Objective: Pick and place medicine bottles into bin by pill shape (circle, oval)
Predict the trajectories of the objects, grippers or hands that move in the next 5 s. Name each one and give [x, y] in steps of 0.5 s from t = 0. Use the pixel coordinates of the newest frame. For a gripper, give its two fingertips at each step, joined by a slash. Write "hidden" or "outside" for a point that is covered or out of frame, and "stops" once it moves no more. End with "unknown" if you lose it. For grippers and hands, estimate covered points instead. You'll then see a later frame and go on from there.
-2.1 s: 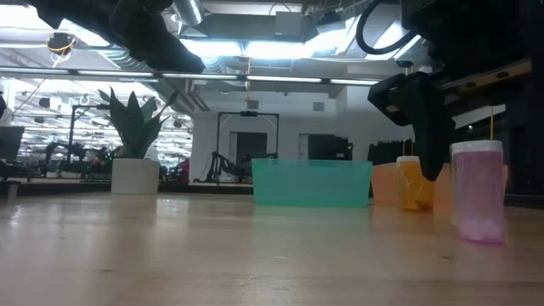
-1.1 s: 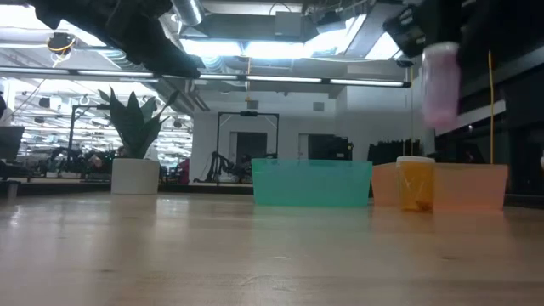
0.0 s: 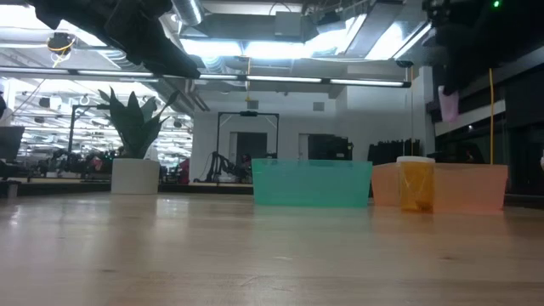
pink pill bottle: [449, 102] [453, 150] hidden hidden hidden hidden hidden hidden hidden hidden hidden
robot's right gripper: [453, 91]/[460, 90] [458, 139]/[466, 139] [450, 165]/[458, 165] [450, 172]/[459, 172] [451, 173]/[462, 173] [453, 174]/[466, 174] [453, 176]/[466, 176] [458, 157]/[472, 157] [456, 96]/[459, 109] outside/[519, 35] outside

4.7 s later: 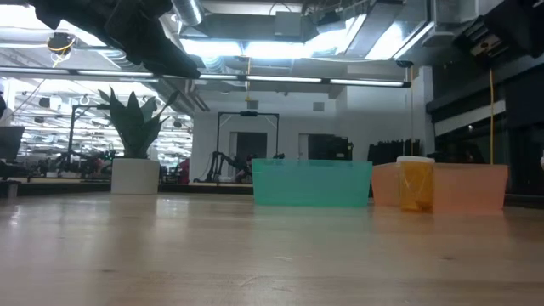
pale green pill bottle: hidden hidden hidden hidden hidden hidden hidden [454, 81] [432, 102] [423, 129] hidden
robot's right gripper: outside outside/[542, 92] outside/[539, 113] outside outside outside outside [457, 62]/[452, 63] [441, 101]/[442, 102] [420, 124]/[422, 124] [424, 153]/[426, 152]

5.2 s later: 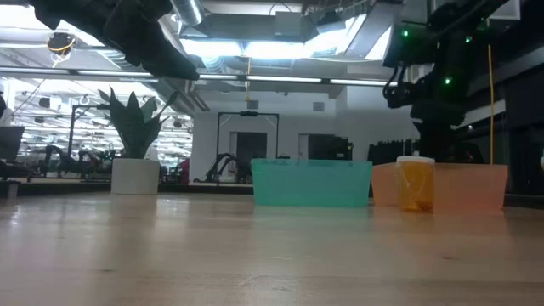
amber pill bottle: [416, 184] [416, 184] [416, 184] [416, 184] [416, 184] [416, 184] [416, 184] [416, 184] [416, 184] [409, 184] [378, 184]
amber pill bottle: hidden hidden hidden hidden hidden hidden hidden [526, 187] [491, 187] hidden hidden
amber pill bottle: hidden hidden hidden hidden hidden hidden hidden hidden [525, 187] [470, 186] [403, 185]
amber pill bottle: hidden hidden hidden hidden hidden hidden hidden hidden [542, 187] [501, 186] [444, 185]
robot's right gripper: [425, 164]/[427, 163] [422, 172]/[425, 171] [421, 171]/[425, 170] [420, 113]/[424, 117] outside outside outside outside outside [478, 204]/[469, 191] [400, 181]/[397, 173]

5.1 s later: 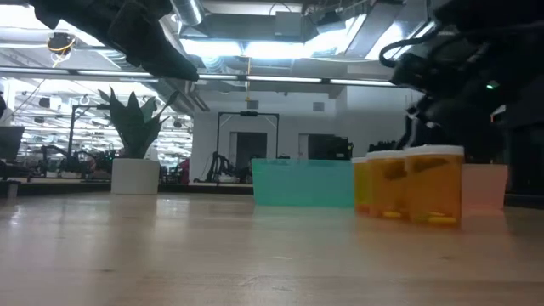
amber pill bottle: [370, 184] [354, 184] [354, 184] [354, 184] [354, 184] [354, 184] [354, 184] [356, 184] [364, 184] [364, 181] [324, 153]
robot's left gripper: [198, 79]/[196, 73] [203, 75]/[202, 68] [269, 98]/[273, 92] [328, 141]/[335, 137] [330, 143]/[339, 140] [322, 153]/[336, 144] [313, 171]/[328, 164] [342, 182]/[360, 182] [362, 175]/[382, 173] [365, 171]/[380, 170] [321, 85]/[332, 82]
robot's right gripper: [387, 175]/[386, 168] [365, 113]/[364, 110] [456, 65]/[451, 72] [517, 130]/[504, 134] [524, 146]/[511, 150] [524, 146]/[511, 150] [524, 147]/[511, 150] [531, 148]/[517, 152] stops

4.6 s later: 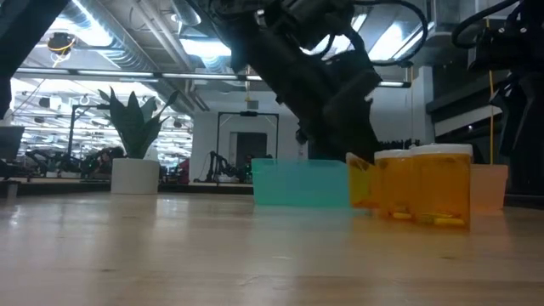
amber pill bottle: [364, 180] [313, 146] [287, 166] [281, 177] [277, 184] stops
amber pill bottle: hidden hidden hidden hidden hidden hidden hidden hidden hidden [384, 131] [347, 120]
robot's left gripper: [365, 166]/[379, 165] [310, 94]/[321, 92] [289, 154]/[299, 153] [278, 166]/[290, 167] [287, 137]/[303, 133] [285, 83]/[299, 70] [276, 92]/[289, 81] [272, 95]/[285, 85] stops
robot's right gripper: [531, 148]/[516, 152] [531, 148]/[516, 152] [528, 147]/[513, 151] [525, 145]/[511, 150] [522, 145]/[508, 149] [468, 125]/[459, 130] [441, 166]/[440, 164] [398, 188]/[407, 184] [381, 180]/[394, 179] [388, 171]/[394, 174] [333, 104]/[339, 109]

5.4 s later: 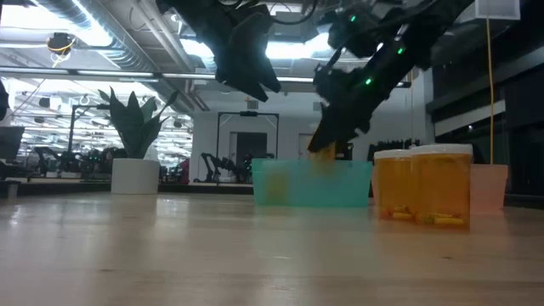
amber pill bottle: [322, 155] [317, 174] [315, 181] stops
amber pill bottle: [398, 184] [398, 184] [398, 184] [398, 184] [398, 184] [391, 185] [382, 185] [377, 184] stops
amber pill bottle: [441, 185] [441, 185] [441, 185] [441, 185] [441, 185] [440, 185] [439, 184] [433, 180] [399, 172] [365, 164] [345, 160]
robot's right gripper: [312, 147]/[319, 149] [303, 172]/[312, 173] [306, 140]/[317, 146] [383, 78]/[373, 96] [513, 134]/[472, 151] [499, 191]/[460, 196] [419, 195]/[405, 193] [426, 173]/[416, 175] [384, 86]/[384, 97] [341, 128]/[347, 131] [327, 168]/[333, 169]

